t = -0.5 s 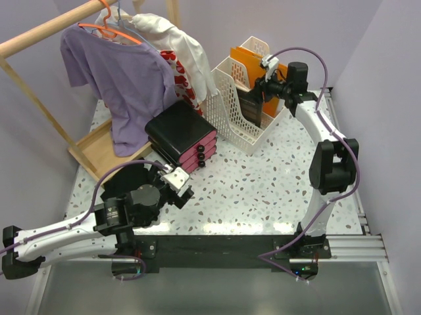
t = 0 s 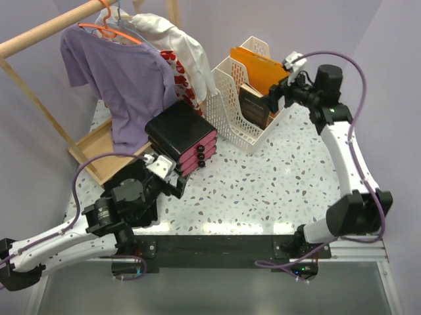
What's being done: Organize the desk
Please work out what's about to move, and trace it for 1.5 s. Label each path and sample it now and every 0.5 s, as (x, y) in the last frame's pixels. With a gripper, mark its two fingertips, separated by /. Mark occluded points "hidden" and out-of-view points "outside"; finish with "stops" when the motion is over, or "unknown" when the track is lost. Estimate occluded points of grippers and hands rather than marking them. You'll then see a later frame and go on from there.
robot's left gripper: (167, 157)/(190, 172) (148, 122)/(176, 128) (117, 123)/(147, 124) (114, 129)/(145, 130)
robot's right gripper: (261, 98)/(279, 82) (298, 114)/(326, 109) (313, 117)/(344, 117) (331, 115)/(364, 120)

